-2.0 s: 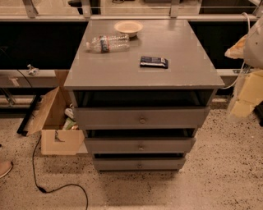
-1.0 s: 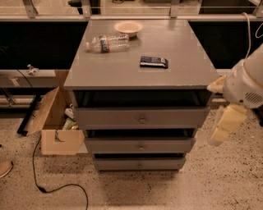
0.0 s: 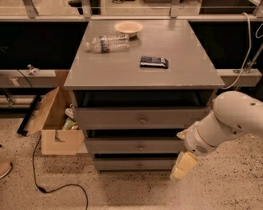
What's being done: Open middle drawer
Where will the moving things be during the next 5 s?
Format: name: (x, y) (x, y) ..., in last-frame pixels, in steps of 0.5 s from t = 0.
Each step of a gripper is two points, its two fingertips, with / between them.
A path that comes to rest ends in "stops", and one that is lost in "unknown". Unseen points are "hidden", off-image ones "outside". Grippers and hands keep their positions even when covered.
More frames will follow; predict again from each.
gray middle drawer: (140, 139) (140, 139) (140, 139) (140, 139) (140, 139) (140, 139) (140, 139) (140, 139) (140, 139) (140, 140) (140, 144)
robot gripper: (177, 135)/(173, 179) (176, 134)/(172, 177) (172, 131)/(171, 173) (168, 133)/(168, 172) (170, 135)/(170, 171) (173, 135)/(173, 170) (174, 132)/(173, 167) (173, 132)/(172, 164) (170, 133)/(170, 161) (169, 136)/(169, 158) (169, 142)/(169, 156)

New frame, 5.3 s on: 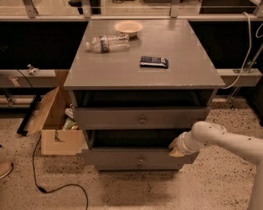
gray middle drawer: (140, 147) (140, 147) (140, 147) (140, 146) (140, 146) (140, 146) (141, 150) (141, 157) (141, 159) stops
robot gripper: (169, 147)/(170, 154) (169, 147)/(170, 154) (169, 147)/(170, 154) (168, 144)/(169, 158) (165, 137)/(171, 172) (166, 142)/(171, 173) (168, 151)/(172, 175) (170, 162)/(173, 177) (171, 166)/(174, 178) stops

